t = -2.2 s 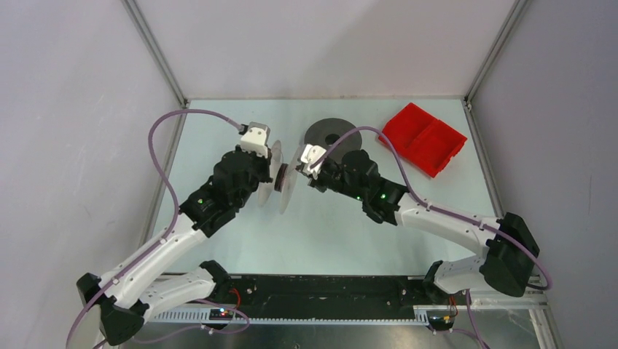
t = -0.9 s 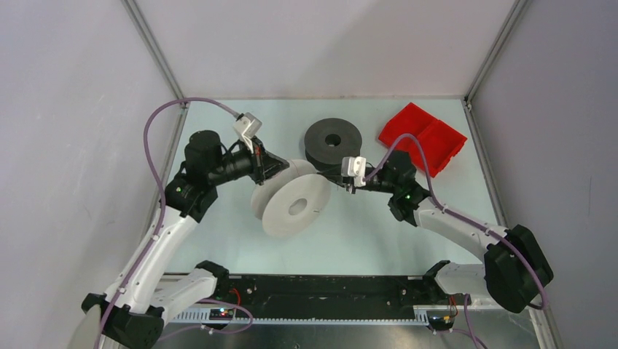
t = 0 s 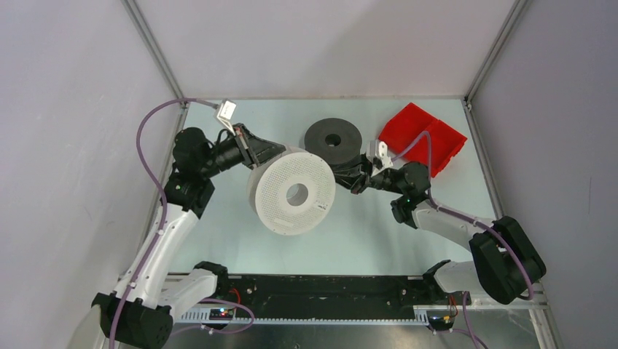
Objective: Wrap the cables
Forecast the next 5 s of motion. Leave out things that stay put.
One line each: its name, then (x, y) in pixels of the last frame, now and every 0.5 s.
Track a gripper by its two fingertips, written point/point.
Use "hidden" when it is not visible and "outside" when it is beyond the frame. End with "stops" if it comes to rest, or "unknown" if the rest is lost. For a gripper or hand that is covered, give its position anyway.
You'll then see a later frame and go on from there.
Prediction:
white spool with thin cable: (292, 190) (295, 187) (292, 188) (289, 188) (287, 186) (290, 178) (286, 166) (282, 166) (276, 163) (272, 154) (269, 150)
robot's left gripper: (284, 146)/(284, 146) (282, 145)/(282, 145) (283, 145)/(283, 145) (287, 146)/(287, 146) (287, 145)/(287, 145) (280, 134)/(280, 134) (271, 123)/(271, 123) (261, 132)/(261, 132) (248, 134)/(248, 134) (240, 117)/(240, 117) (236, 119)/(236, 119)
robot's right gripper: (321, 173)/(321, 173) (317, 169)/(317, 169) (319, 173)/(319, 173) (315, 183)/(315, 183) (318, 182)/(318, 180) (331, 181)/(336, 171) (328, 189)/(333, 174) (322, 185)/(331, 170) (312, 216)/(316, 198) (294, 212)/(292, 198) (284, 199)/(280, 189)

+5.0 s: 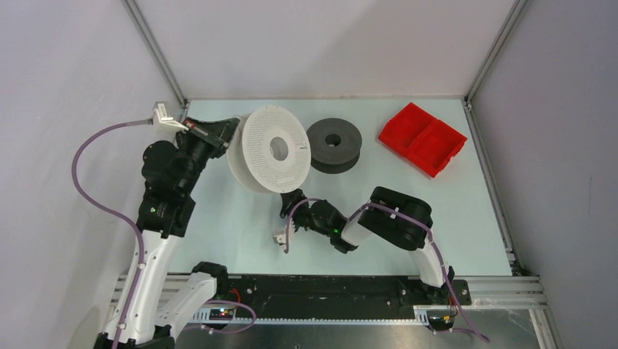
white spool with thin cable: (268, 149) (269, 150) (273, 160) (271, 173) (272, 181) (274, 187) (277, 193) (280, 195) (284, 196) (282, 193) (273, 184)
robot's left gripper: (236, 118)/(236, 118) (236, 118)/(236, 118) (243, 132)/(243, 132) (250, 147)/(250, 147) (255, 153)/(255, 153) (265, 157)/(265, 157) (269, 165)/(269, 165) (271, 165)/(271, 165) (271, 164)/(271, 164) (263, 163)/(263, 163) (247, 164)/(247, 164)
robot's right gripper: (283, 198)/(279, 187) (282, 188)/(282, 188) (259, 204)/(259, 204) (265, 195)/(265, 195) (262, 170)/(262, 170) (273, 154)/(273, 154) (283, 163)/(283, 163) (279, 164)/(279, 164) (280, 166)/(282, 165) (286, 159)/(290, 156) (313, 190)/(319, 184)

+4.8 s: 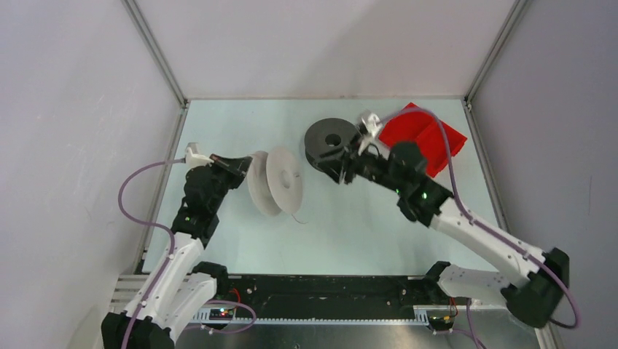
white spool with thin cable: (275, 182) (269, 187) (269, 186) (269, 186) (266, 185) (261, 184) (265, 183) (266, 183) (268, 182) (271, 181) (274, 180)
robot's left gripper: (249, 158)/(249, 158) (241, 169)/(241, 169) (238, 171)/(238, 171) (237, 171)/(237, 171) (234, 172)/(234, 172) (230, 173)/(230, 173) (232, 177)/(232, 177) (232, 177)/(232, 177) (232, 178)/(232, 178) (232, 178)/(232, 178) (241, 180)/(241, 180)
robot's right gripper: (312, 163)/(318, 157) (310, 219)/(317, 211) (306, 209)/(313, 204) (306, 208)/(308, 207) (288, 204)/(288, 204) (277, 208)/(278, 207) (296, 213)/(300, 206) (310, 189)/(316, 187) (303, 193)/(309, 192) (306, 204)/(306, 204) (280, 198)/(280, 198)

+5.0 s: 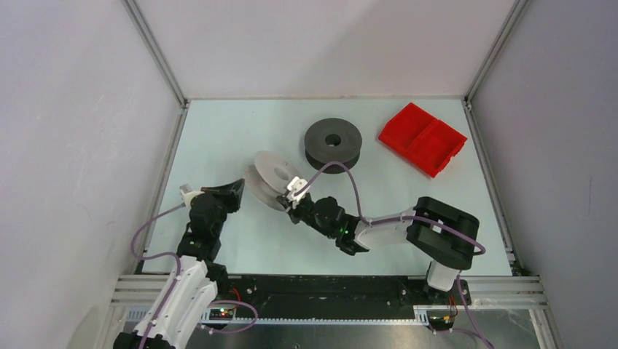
white spool with thin cable: (274, 180) (282, 181) (287, 182) (286, 182) (282, 178) stops
robot's left gripper: (242, 180)/(242, 180) (250, 185)/(250, 185) (253, 194)/(253, 194) (256, 200)/(256, 199) (253, 199)/(253, 197) (248, 200)/(249, 196) (256, 209)/(258, 202) (261, 209)/(262, 203) (267, 208)/(268, 204) (274, 205)/(274, 205) (277, 200)/(277, 200)
robot's right gripper: (278, 197)/(278, 197) (278, 199)/(278, 199) (280, 199)/(280, 199) (283, 206)/(283, 206) (286, 209)/(286, 209) (284, 208)/(284, 208) (284, 209)/(284, 209) (283, 211)/(283, 211) (283, 212)/(283, 212) (286, 214)/(286, 214) (288, 214)/(288, 214)

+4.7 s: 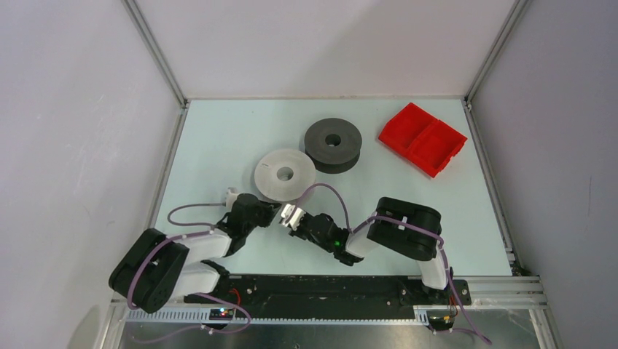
robot's left gripper: (280, 204)/(280, 204) (267, 199)/(267, 198) (245, 198)/(247, 192) (236, 176)/(240, 168) (240, 180)/(245, 173) (249, 182)/(252, 178) (254, 185)/(257, 182) (256, 185)/(258, 182) (251, 177)/(254, 174) (242, 176)/(245, 170) (242, 174)/(246, 167)
robot's right gripper: (289, 216)/(289, 216) (287, 207)/(287, 207) (286, 217)/(289, 209) (305, 207)/(307, 203) (320, 194)/(321, 194) (307, 205)/(308, 205) (293, 204)/(295, 203) (289, 200)/(291, 200) (293, 212)/(298, 209) (318, 203)/(325, 200) (321, 190)/(327, 190)

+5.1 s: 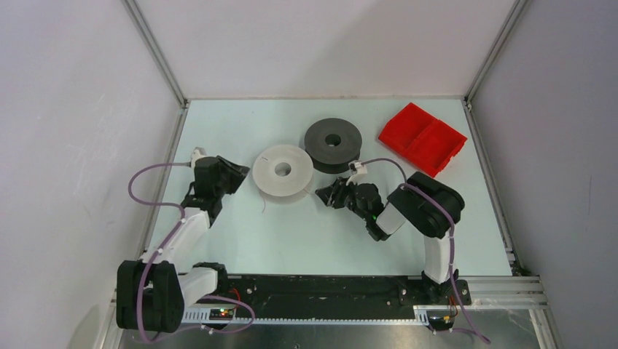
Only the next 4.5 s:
robot's left gripper: (243, 175)/(247, 168) (244, 174)/(249, 168) (246, 175)/(251, 168) (238, 169)/(243, 161) (221, 169)/(226, 159) (219, 170)/(224, 160) (221, 172)/(226, 162) (235, 173)/(241, 164) (239, 172)/(245, 165) (247, 173)/(253, 166)
robot's right gripper: (317, 190)/(323, 189) (307, 190)/(307, 190) (298, 201)/(298, 201) (291, 196)/(291, 196) (286, 195)/(286, 195) (285, 201)/(283, 194) (302, 235)/(301, 220) (312, 200)/(316, 197) (313, 185)/(315, 187) (309, 184)/(311, 187)

